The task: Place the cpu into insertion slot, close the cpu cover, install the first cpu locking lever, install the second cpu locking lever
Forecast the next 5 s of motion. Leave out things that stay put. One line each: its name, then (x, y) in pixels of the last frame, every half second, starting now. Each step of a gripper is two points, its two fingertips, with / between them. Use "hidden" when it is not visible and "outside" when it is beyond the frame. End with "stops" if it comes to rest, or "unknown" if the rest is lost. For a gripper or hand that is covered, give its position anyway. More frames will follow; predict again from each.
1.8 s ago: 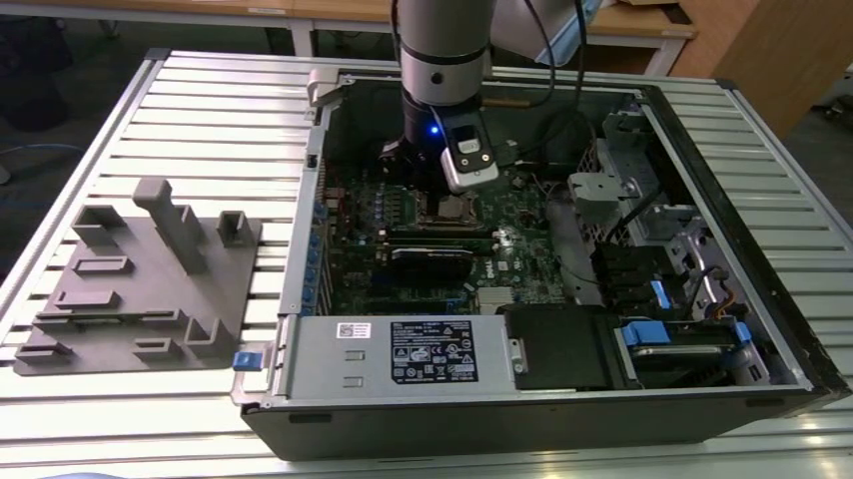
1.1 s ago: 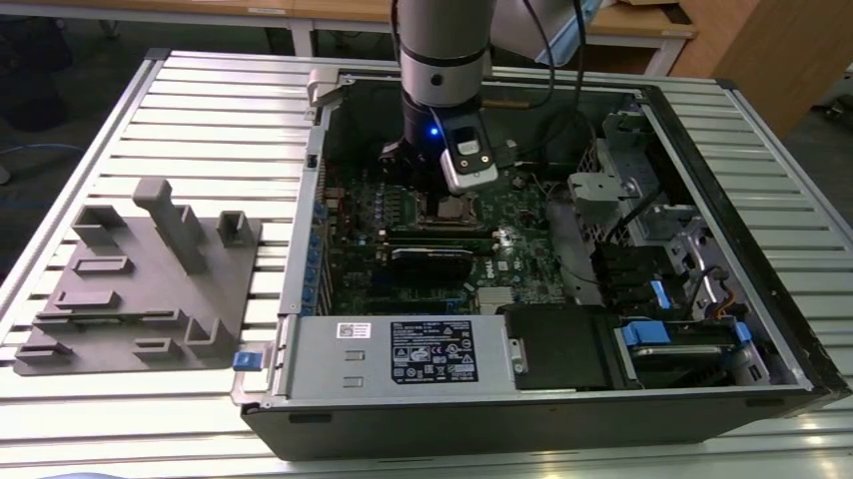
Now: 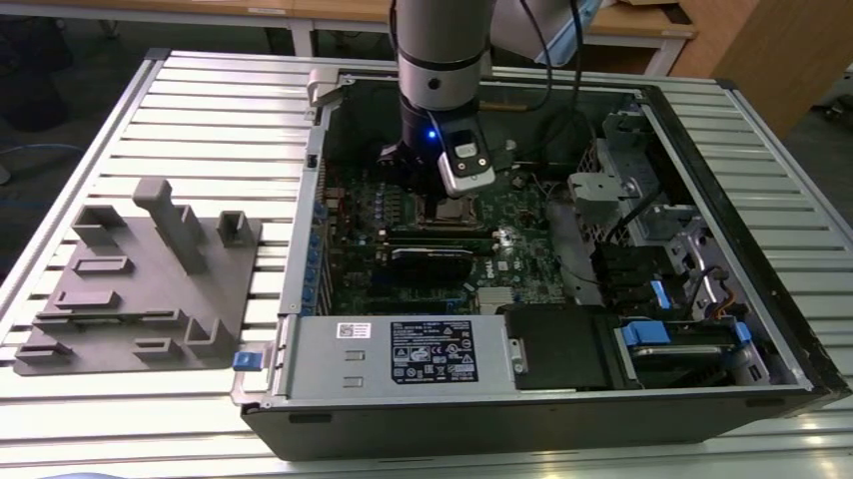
gripper: (436, 223)/(435, 223) (433, 225)/(432, 224) (429, 226)/(429, 226) (428, 227)/(427, 227) (425, 229)/(425, 228) stops

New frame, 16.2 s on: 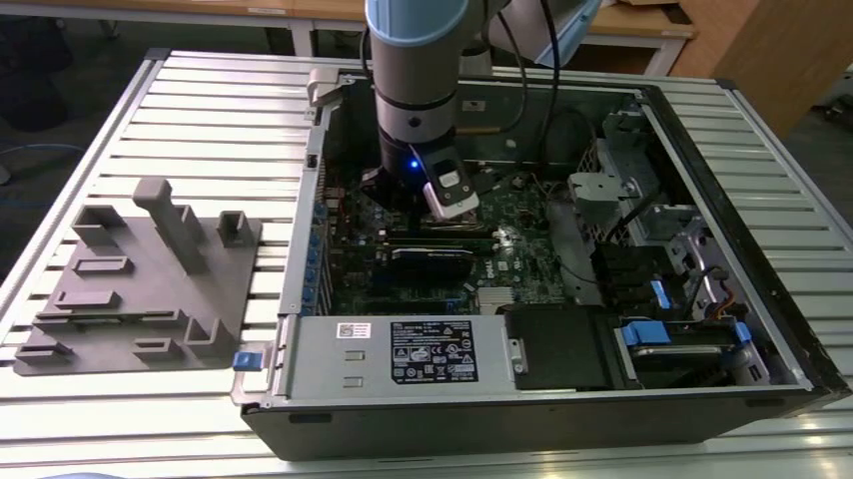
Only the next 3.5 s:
gripper: (419, 233)/(419, 233) (420, 229)/(419, 229) (420, 224)/(420, 224) (423, 222)/(423, 222) (428, 221)/(428, 221) (430, 215)/(430, 215) (431, 210)/(431, 210) (433, 206)/(432, 206)

